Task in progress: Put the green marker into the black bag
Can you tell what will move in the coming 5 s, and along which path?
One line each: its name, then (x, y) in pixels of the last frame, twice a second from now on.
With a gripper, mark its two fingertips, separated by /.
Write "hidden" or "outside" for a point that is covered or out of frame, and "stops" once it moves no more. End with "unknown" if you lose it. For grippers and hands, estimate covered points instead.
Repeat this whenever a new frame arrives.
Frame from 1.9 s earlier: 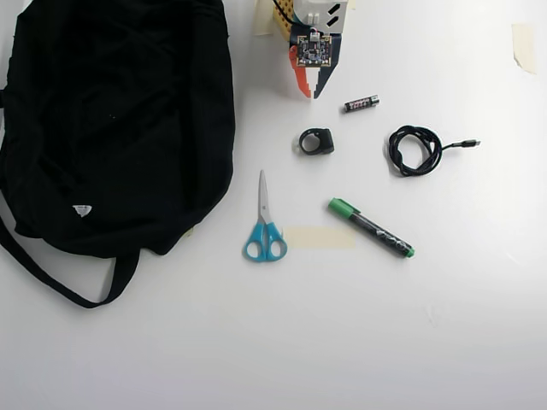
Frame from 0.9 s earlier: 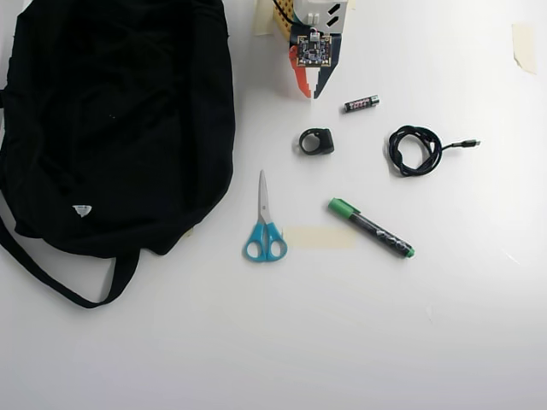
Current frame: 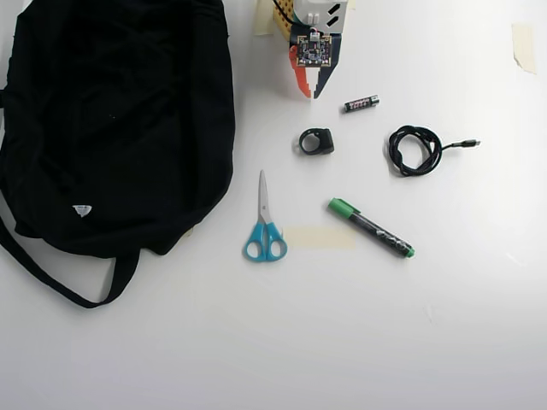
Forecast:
gripper: (315, 98)/(315, 98) (315, 98)/(315, 98) (318, 103)/(318, 103) (319, 105)/(319, 105) (322, 107)/(322, 107) (326, 116)/(326, 116) (330, 129)/(329, 129) (333, 145)/(333, 145) (333, 161)/(333, 161) (331, 180)/(331, 180) (333, 211)/(333, 211)

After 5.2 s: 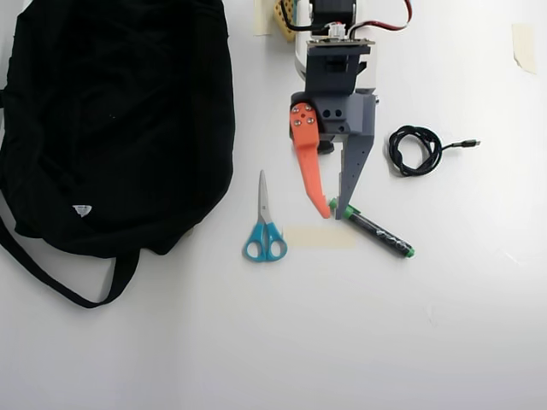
gripper: (333, 221)/(333, 221) (334, 234)/(334, 234) (336, 235)/(335, 235) (335, 236)/(334, 236) (330, 231)/(330, 231) (335, 211)/(335, 211) (339, 195)/(339, 195) (336, 175)/(336, 175) (335, 165)/(335, 165) stops

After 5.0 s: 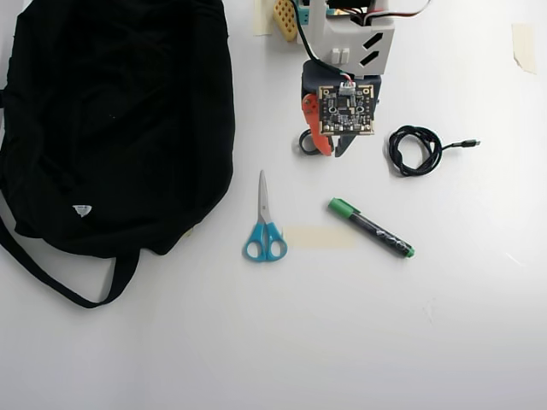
gripper: (336, 165)/(335, 165) (359, 162)/(359, 163) (369, 152)/(369, 152) (378, 168)/(378, 168) (384, 188)/(383, 201) (385, 202)/(384, 219) (384, 206)/(381, 223) (384, 208)/(379, 236) stops

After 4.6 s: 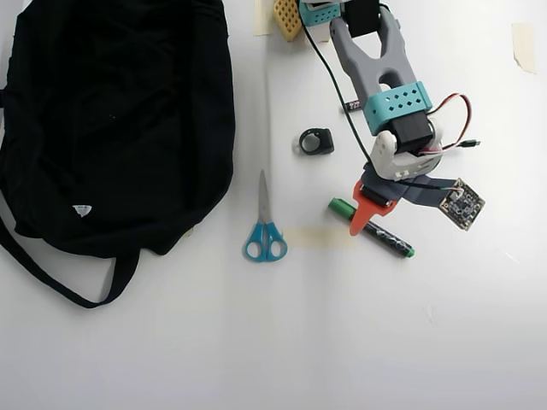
gripper: (386, 210)/(380, 238) (382, 210)/(378, 238) (371, 210)/(366, 238) (372, 210)/(366, 238) (371, 210)/(366, 238) (370, 216)/(365, 243) (369, 217)/(364, 244) (367, 213)/(362, 240) (367, 212)/(364, 226) (367, 212)/(365, 223) (367, 211)/(367, 212)

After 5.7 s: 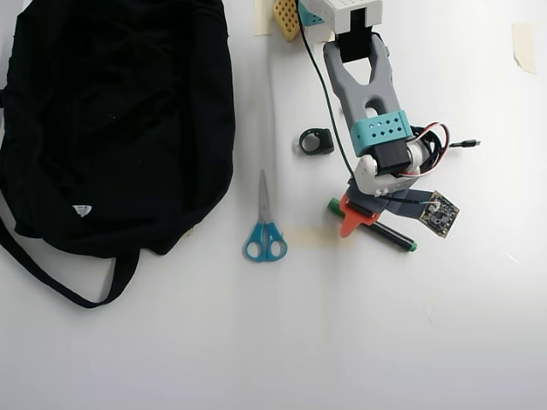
green marker: (372, 225) (372, 225) (373, 225) (371, 227) (376, 219) (377, 218) (377, 218) (377, 218) (377, 218) (378, 216) (381, 214)
gripper: (367, 212)/(363, 236) (374, 215)/(369, 243) (383, 216)/(381, 233) (383, 216)/(381, 239) (383, 216)/(382, 226) (380, 219)/(379, 225) (380, 219)/(379, 224) (380, 219)/(379, 224) (379, 218)/(379, 223) (381, 217)/(381, 222) (384, 215)/(383, 221)

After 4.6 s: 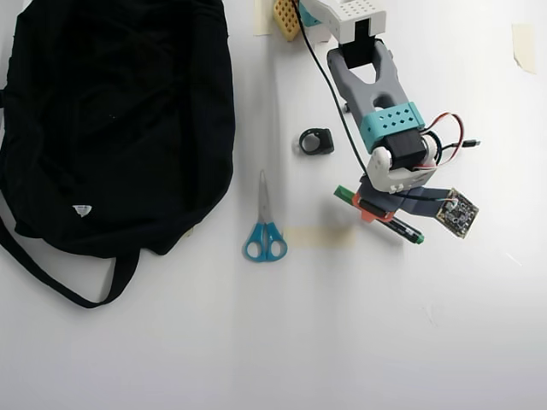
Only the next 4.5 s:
green marker: (379, 215) (382, 214) (382, 214) (384, 218) (372, 223) (333, 235) (319, 232) (320, 217) (315, 178) (308, 148)
gripper: (382, 216)/(382, 221) (384, 215)/(383, 220) (384, 215)/(383, 221) (387, 219)/(386, 224) (380, 223)/(378, 227) (344, 237)/(340, 241) (325, 239)/(321, 243) (326, 218)/(322, 222) (322, 182)/(317, 186) (312, 156)/(307, 159)

